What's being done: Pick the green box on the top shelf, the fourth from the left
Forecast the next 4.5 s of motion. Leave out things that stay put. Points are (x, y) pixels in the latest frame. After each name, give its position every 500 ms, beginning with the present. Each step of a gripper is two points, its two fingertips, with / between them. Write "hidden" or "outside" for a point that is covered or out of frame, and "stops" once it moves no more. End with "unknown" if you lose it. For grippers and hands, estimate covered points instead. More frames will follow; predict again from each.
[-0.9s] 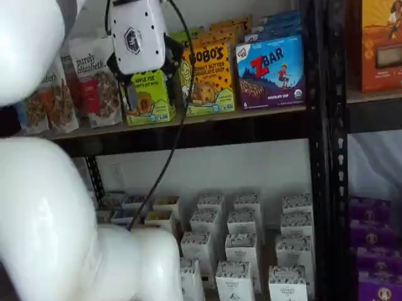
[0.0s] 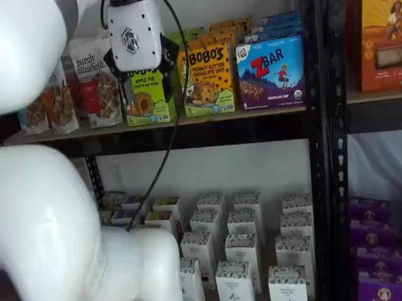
white gripper with black fingers: (126, 105)/(168, 102) (123, 99)/(161, 96) (118, 92)/(153, 91) (117, 85)/(151, 84) (120, 79)/(154, 76) (121, 74)/(154, 70) (122, 72)/(155, 69) (124, 71)/(157, 67) (127, 68)/(159, 65) (128, 67)/(160, 63)

